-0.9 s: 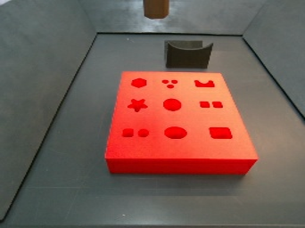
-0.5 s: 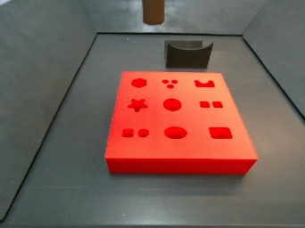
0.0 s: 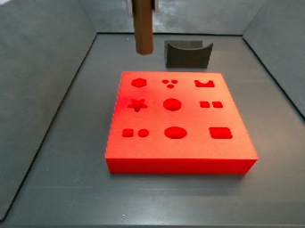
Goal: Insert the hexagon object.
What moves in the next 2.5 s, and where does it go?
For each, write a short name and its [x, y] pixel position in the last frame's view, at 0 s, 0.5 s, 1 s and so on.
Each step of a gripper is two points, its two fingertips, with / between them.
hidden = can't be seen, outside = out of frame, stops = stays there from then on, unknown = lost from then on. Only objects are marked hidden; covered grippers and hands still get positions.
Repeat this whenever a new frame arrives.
brown hexagonal peg: [143, 21] [147, 45] [143, 51] [138, 57] [136, 65] [142, 76]
robot gripper: [131, 15]/[156, 12] [137, 42]/[158, 38] [132, 49]/[153, 44] [128, 55]/[149, 51] [126, 63]/[146, 58] [133, 75]/[152, 70]

